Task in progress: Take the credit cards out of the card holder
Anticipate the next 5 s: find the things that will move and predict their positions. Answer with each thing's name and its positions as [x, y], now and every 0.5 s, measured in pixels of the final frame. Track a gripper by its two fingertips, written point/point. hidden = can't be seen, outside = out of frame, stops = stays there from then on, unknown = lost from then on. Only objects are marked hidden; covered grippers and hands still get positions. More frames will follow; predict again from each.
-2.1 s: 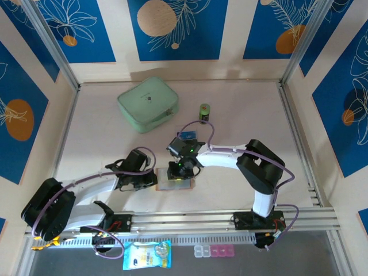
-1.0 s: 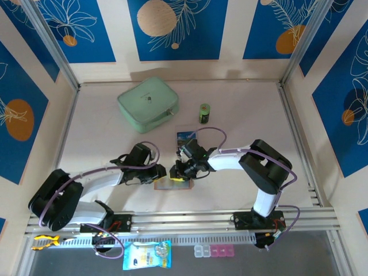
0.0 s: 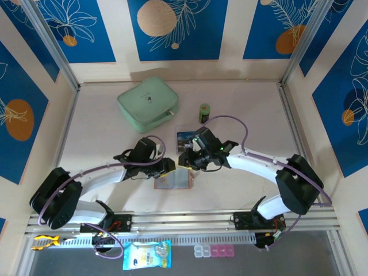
robot's left gripper: [169, 172]/[175, 169] [177, 173]/[186, 169] [178, 173]/[187, 170] [163, 171]/[171, 167] [158, 174]/[160, 174] [157, 179]/[158, 179] stops
robot's right gripper: [180, 164]/[184, 165] [195, 161]/[199, 162] [197, 163]/[201, 165] [184, 167]/[188, 168] [171, 170]/[174, 171] [170, 174]/[173, 175] [169, 175]/[172, 176] [168, 176]/[171, 177] [168, 176]/[171, 177] [169, 176]/[174, 177] [171, 176]/[176, 177]

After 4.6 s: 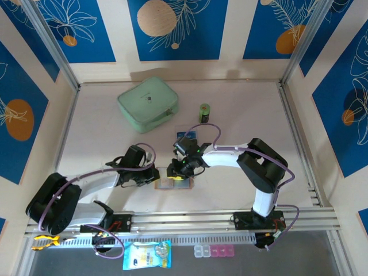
white credit card with pink print: [166, 178] [167, 178] [167, 178] [167, 178] [167, 178] [168, 178] [171, 177] [177, 177] stops
robot's right gripper: [170, 176]/[175, 177] [171, 175]/[176, 176] [171, 175]/[176, 176] [172, 177]/[176, 178] [172, 177]/[175, 177] [173, 176]/[174, 176] [177, 175]/[177, 175] [183, 174]/[183, 174] stops

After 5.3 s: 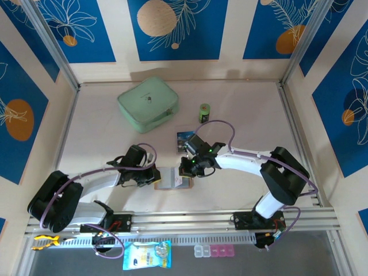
white credit card with pink print: [178, 177] [179, 173] [189, 172] [193, 157] [192, 136] [189, 123] [187, 126] stops
robot's right gripper: [182, 174]/[182, 174] [182, 171]/[182, 171] [192, 172]/[192, 172] [197, 158]/[197, 158] [196, 135]/[196, 134] [192, 121]/[192, 121] [192, 125]/[192, 125] [190, 122]/[190, 119] [187, 119]/[188, 117] [179, 126]/[179, 126] [176, 151]/[177, 150]

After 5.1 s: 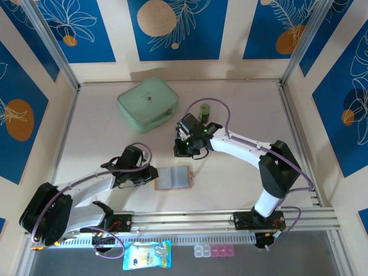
robot's left gripper: [155, 177]/[158, 176] [155, 179]/[156, 179] [155, 181]/[155, 181] [153, 182]/[153, 182] [153, 182]/[153, 182] [153, 182]/[153, 182] [153, 176]/[155, 175] [156, 176]/[161, 173] [159, 177]/[163, 174] stops
robot's right gripper: [177, 154]/[178, 154] [173, 165]/[174, 165] [168, 170]/[170, 171] [164, 178]/[167, 178] [165, 178]/[168, 178] [169, 178]/[172, 178] [169, 179]/[171, 179] [169, 178]/[170, 178] [168, 178]/[170, 178] [168, 178]/[170, 178] [170, 174]/[171, 174]

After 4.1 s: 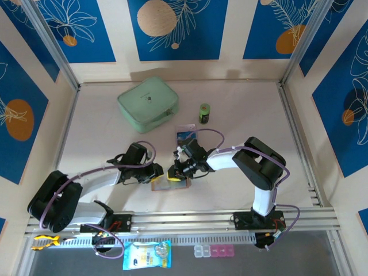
robot's left gripper: [159, 177]/[163, 174] [159, 177]/[162, 175] [162, 175]/[165, 172] [166, 173]/[173, 170] [173, 173]/[180, 170] [176, 174]/[184, 170] [177, 174]/[185, 170] [170, 171]/[177, 168] [157, 175]/[160, 174] [156, 177]/[156, 177] [155, 179]/[155, 179]
robot's right gripper: [168, 178]/[170, 178] [168, 178]/[170, 178] [171, 172]/[173, 173] [179, 170]/[181, 170] [189, 167]/[191, 168] [191, 168]/[193, 168] [190, 168]/[192, 169] [182, 171]/[185, 172] [172, 173]/[174, 173] [168, 176]/[171, 176] [169, 178]/[171, 178]

